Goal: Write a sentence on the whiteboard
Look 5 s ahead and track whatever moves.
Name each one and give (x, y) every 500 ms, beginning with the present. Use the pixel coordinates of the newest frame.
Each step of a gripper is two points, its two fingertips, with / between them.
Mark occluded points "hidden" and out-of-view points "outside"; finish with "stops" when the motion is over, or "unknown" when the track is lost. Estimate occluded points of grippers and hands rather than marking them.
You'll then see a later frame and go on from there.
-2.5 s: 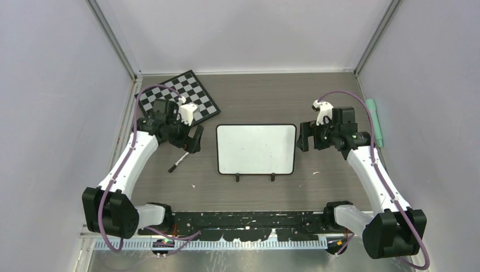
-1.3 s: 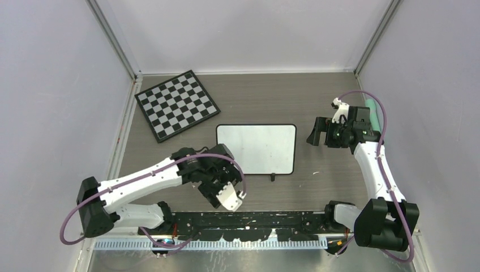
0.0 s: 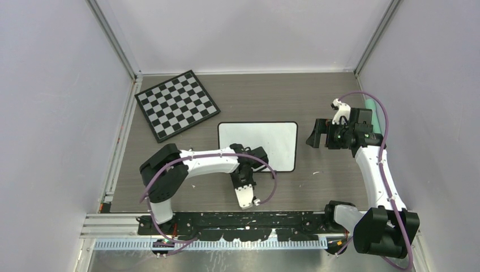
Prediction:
small whiteboard: (258, 147) (248, 144) (239, 142) (230, 140) stops
white marker pen: hidden hidden hidden hidden (179, 161) (179, 161) (178, 157) (175, 149) (175, 146) (173, 143) (173, 126)
black marker cap: hidden hidden hidden hidden (173, 168) (173, 168) (171, 165) (168, 157) (168, 154) (167, 151) (166, 135)
robot's left gripper: (241, 176)/(237, 177) (239, 173)/(237, 174) (231, 172)/(229, 173) (247, 163)/(234, 177) (191, 102)/(203, 121) (161, 154)/(173, 162) (166, 164)/(174, 171) (166, 160)/(167, 160) (168, 156)/(169, 156) (167, 154)/(168, 154) (164, 138)/(164, 138)
robot's right gripper: (308, 142)/(327, 142) (307, 142)/(326, 142) (306, 143)/(325, 143) (306, 144)/(325, 144) (305, 142)/(324, 142) (304, 141)/(322, 141) (304, 142)/(322, 142) (304, 142)/(322, 143) (302, 143)/(319, 145) (304, 136)/(322, 138) (304, 130)/(321, 131)

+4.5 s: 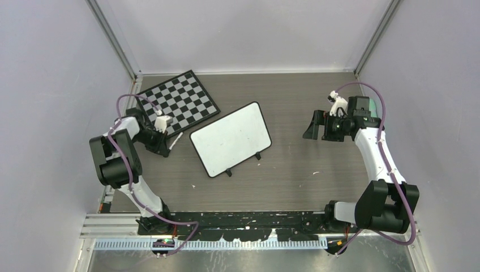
white marker pen: (173, 144) (172, 126) (223, 122) hidden hidden hidden hidden hidden (261, 131) (256, 129) (256, 133)
black marker cap: (167, 152) (166, 135) hidden hidden hidden hidden hidden hidden (250, 131) (246, 129) (245, 133)
robot's left gripper: (167, 154)/(168, 154) (164, 140)/(164, 140) (207, 117)/(207, 118) (243, 137)/(243, 138) (254, 137)/(254, 138) (255, 135)/(255, 136) (255, 137)/(255, 138) (253, 139)/(253, 140) (241, 118)/(245, 138) (238, 125)/(242, 143) (247, 135)/(248, 137)
robot's right gripper: (304, 136)/(322, 138) (304, 130)/(321, 132) (295, 123)/(308, 122) (276, 135)/(283, 134) (270, 131)/(273, 132) (268, 133)/(271, 134) (266, 135)/(268, 136) (266, 140)/(266, 140) (263, 133)/(264, 133) (260, 129)/(260, 129) (258, 133)/(258, 133)

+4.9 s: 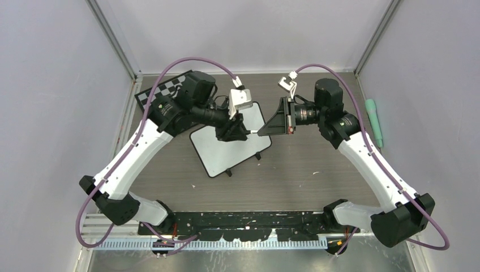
white marker pen: (256, 132) (257, 136) (259, 140) (260, 139) (263, 138) (281, 133) (298, 128) (311, 123) (305, 122) (298, 122) (287, 130)
black marker cap: (245, 132) (246, 137) (247, 140) (248, 140) (248, 139) hidden hidden hidden hidden hidden (174, 171)
robot's left gripper: (246, 131)/(247, 137) (247, 139)/(248, 141) (248, 143)/(248, 145) (249, 143)/(249, 145) (247, 141)/(248, 144) (242, 135)/(242, 136) (194, 119)/(195, 120) (168, 155)/(169, 156) (167, 170)/(168, 171) (168, 170)/(173, 174) (166, 146)/(175, 151)
robot's right gripper: (258, 133)/(258, 133) (259, 141)/(260, 140) (261, 147)/(261, 147) (262, 146)/(262, 145) (262, 145)/(263, 145) (279, 129)/(280, 128) (292, 133)/(293, 133) (305, 129)/(308, 129) (301, 128)/(304, 128) (294, 127)/(296, 127) (285, 137)/(287, 136)

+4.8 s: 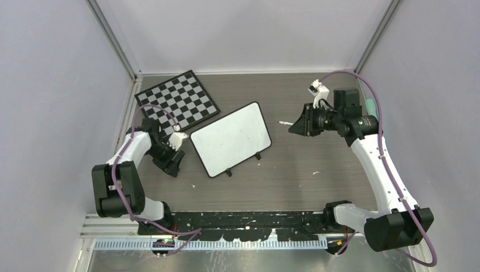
small whiteboard: (230, 140) (230, 140) (230, 140) (230, 140) (230, 140) (230, 140) (232, 141) (239, 144) (244, 147) stops
white marker pen: (293, 125) (281, 135) (271, 141) (261, 146) (256, 149) (254, 149) (254, 148) (254, 149) (248, 144) (236, 142) (231, 143)
robot's left gripper: (169, 169)/(176, 175) (169, 126)/(180, 133) (195, 131)/(202, 136) (207, 138)/(212, 142) (214, 143)/(217, 146) (212, 120)/(218, 124) (222, 123)/(224, 124) (235, 129)/(235, 129) (228, 123)/(234, 127) (203, 134)/(209, 135) (208, 134)/(209, 134)
robot's right gripper: (290, 130)/(291, 130) (280, 141)/(282, 140) (269, 147)/(271, 146) (264, 151)/(265, 150) (260, 155)/(261, 153) (258, 154)/(259, 152) (259, 153)/(260, 151) (258, 155)/(260, 153) (256, 145)/(257, 143) (237, 147)/(239, 145) (230, 147)/(232, 145)

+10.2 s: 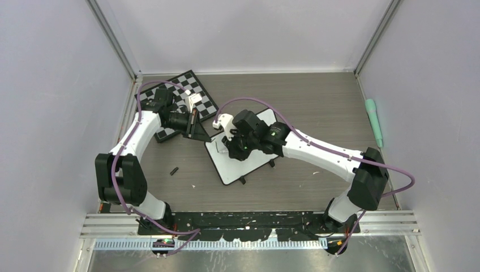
white marker pen: (229, 152) (232, 146) stops
robot's right gripper: (231, 155)/(232, 153) (234, 148)/(235, 146) stops

